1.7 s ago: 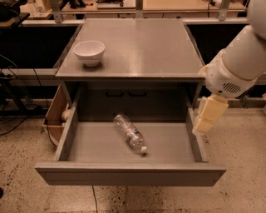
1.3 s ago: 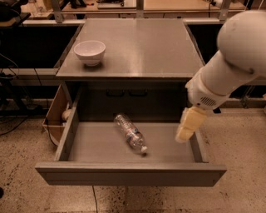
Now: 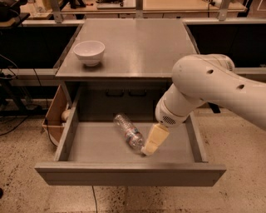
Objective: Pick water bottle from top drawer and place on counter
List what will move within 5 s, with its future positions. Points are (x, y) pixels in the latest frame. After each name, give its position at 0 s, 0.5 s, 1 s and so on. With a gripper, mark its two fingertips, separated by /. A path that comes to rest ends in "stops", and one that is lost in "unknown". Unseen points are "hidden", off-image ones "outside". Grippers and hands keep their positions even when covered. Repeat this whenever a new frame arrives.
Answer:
clear plastic water bottle: (130, 133) (130, 133) (130, 133) (130, 133) (131, 132) (132, 130) (134, 126) (140, 120) (152, 104) (163, 86) (165, 78)
robot gripper with yellow fingers: (145, 153)/(155, 104) (136, 148)/(147, 108) (127, 144)/(139, 112) (119, 141)/(133, 116) (121, 139)/(131, 123) (125, 136)/(130, 127) (128, 133)/(133, 124) (134, 127)/(139, 118) (146, 111)/(151, 101) (157, 94)/(162, 83) (158, 87)/(164, 75)

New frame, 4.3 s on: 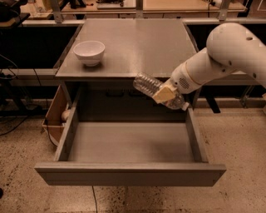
clear plastic water bottle: (160, 92) (165, 79) (163, 75) (159, 59) (157, 46) (156, 41) (155, 45) (152, 48) (150, 54) stops
robot gripper with yellow fingers: (155, 99)/(160, 89) (159, 88)/(164, 76) (157, 84)/(162, 72) (154, 68)/(159, 57) (152, 55)/(157, 44) (151, 50)/(156, 39) (150, 53)/(155, 43) (148, 56)/(153, 46) (145, 61)/(150, 51) (140, 62)/(149, 48) (144, 60)/(153, 44)

